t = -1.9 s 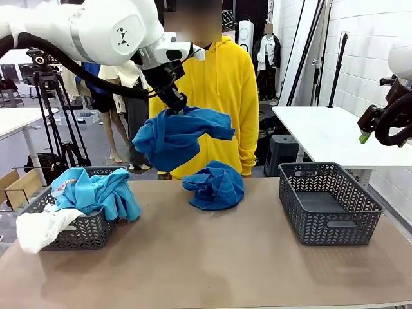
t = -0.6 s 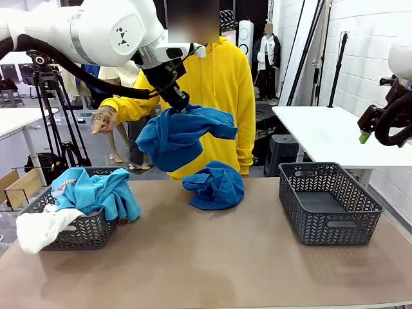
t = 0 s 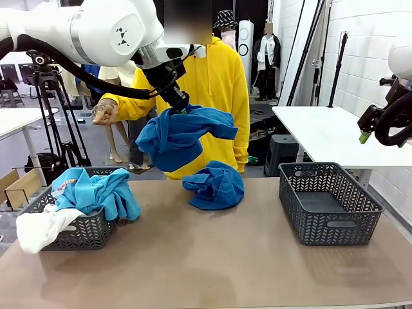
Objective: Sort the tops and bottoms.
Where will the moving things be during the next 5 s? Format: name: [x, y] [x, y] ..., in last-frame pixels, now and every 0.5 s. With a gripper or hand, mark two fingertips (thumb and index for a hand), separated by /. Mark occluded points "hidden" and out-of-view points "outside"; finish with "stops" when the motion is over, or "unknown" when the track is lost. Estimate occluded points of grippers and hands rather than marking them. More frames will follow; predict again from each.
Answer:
crumpled blue garment: [182, 135] [182, 135] [169, 129] [133, 126] [92, 146] [75, 170] [79, 182] stops
hand on the left: [102, 124]/[93, 123] [105, 125]/[96, 124] [108, 125]/[99, 125] [109, 123]/[100, 123] [110, 121]/[101, 120] [108, 122]/[99, 120] [108, 122]/[98, 121] [108, 123]/[98, 122] stops
robot's left gripper: [184, 117]/[182, 115] [184, 117]/[182, 115] [181, 115]/[178, 114] [133, 98]/[130, 97] [96, 130]/[93, 128] [79, 158]/[77, 157] [93, 183]/[91, 182] [83, 171]/[81, 171] [86, 165]/[75, 161] [89, 154]/[67, 148] [82, 133]/[56, 129]

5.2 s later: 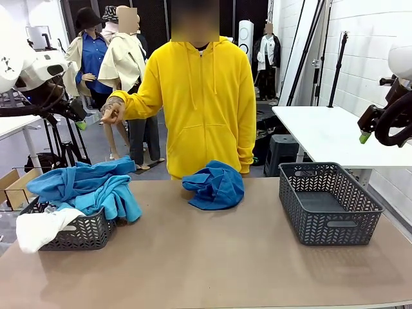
hand on the left: [111, 122]/[101, 120] [112, 122]/[102, 120] [114, 123]/[104, 123] [117, 126]/[107, 126] [137, 148]/[129, 149] [157, 169]/[151, 173] [170, 182]/[165, 187] stops
robot's left gripper: [83, 128]/[57, 125] [83, 130]/[57, 127] [79, 131]/[53, 127] [6, 122]/outside outside stops
robot's right gripper: [398, 147]/[364, 142] [398, 147]/[364, 142] [398, 147]/[364, 142] [352, 110]/[324, 110] [269, 104]/[247, 105] [240, 141]/[219, 144] [239, 139]/[219, 143] [235, 155]/[214, 158] [226, 171]/[205, 174] [225, 178]/[205, 182] [224, 187]/[206, 190]

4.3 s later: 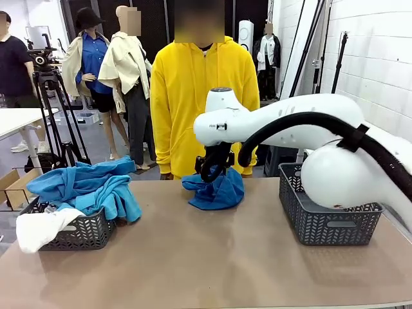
blue polo shirt: [216, 188] [216, 189] [216, 191] [215, 188] [215, 182] [214, 177] [213, 165] [211, 152] [210, 141] stops
hand on the left: [172, 182]/[167, 187] [171, 182]/[166, 187] [170, 183]/[165, 187] [170, 183]/[165, 187] [170, 183]/[164, 187] [169, 183]/[164, 187] [169, 183]/[164, 187] [168, 182]/[163, 187] [163, 181]/[157, 185] [134, 168]/[126, 169] [99, 130]/[89, 132]
robot's right gripper: [225, 175]/[204, 179] [225, 186]/[205, 190] [221, 187]/[208, 189] [216, 188]/[212, 189] [215, 185]/[212, 185] [217, 151]/[214, 151] [220, 124]/[216, 125] [216, 86]/[212, 87] [217, 74]/[213, 75] stops

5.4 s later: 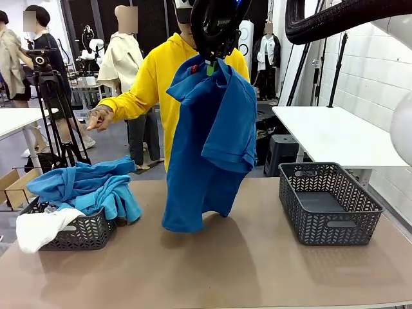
blue polo shirt: [209, 138] [209, 138] [207, 141] [170, 133] [132, 108] [106, 87] [99, 89] [104, 92] [89, 106] [70, 125] [70, 156]
hand on the left: [97, 128]/[87, 130] [98, 131]/[88, 133] [101, 131]/[91, 133] [103, 130]/[94, 132] [104, 128]/[95, 130] [106, 127]/[97, 129] [110, 128]/[102, 131] [115, 131]/[108, 135] [117, 134]/[109, 139] [117, 137]/[108, 142] [116, 138]/[107, 143]
robot's right gripper: [217, 76]/[213, 77] [217, 76]/[213, 77] [214, 77]/[210, 78] [173, 72]/[167, 72] [135, 37]/[129, 36] [95, 7]/[88, 4] [101, 9]/[94, 7] [103, 13]/[96, 11] [101, 16]/[95, 14] [69, 48]/[63, 44] [69, 127]/[64, 125]

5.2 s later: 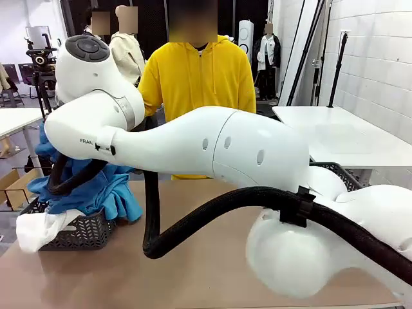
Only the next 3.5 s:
blue polo shirt: [75, 172] [77, 182] [78, 181] stops
hand on the left: [115, 138]/[106, 143] [115, 138]/[106, 143] [114, 140]/[106, 145] [114, 142]/[106, 148] [114, 144]/[105, 149] [113, 145]/[105, 150] [115, 144]/[106, 149] [153, 169]/[147, 174]
robot's left gripper: outside outside outside outside outside outside outside [41, 74]/[13, 80]
robot's right gripper: [75, 142]/[70, 140] [85, 169]/[80, 168] [80, 150]/[67, 149] [89, 148]/[58, 145] [94, 137]/[58, 133] [95, 140]/[59, 136] [100, 139]/[64, 136] [165, 87]/[132, 88]

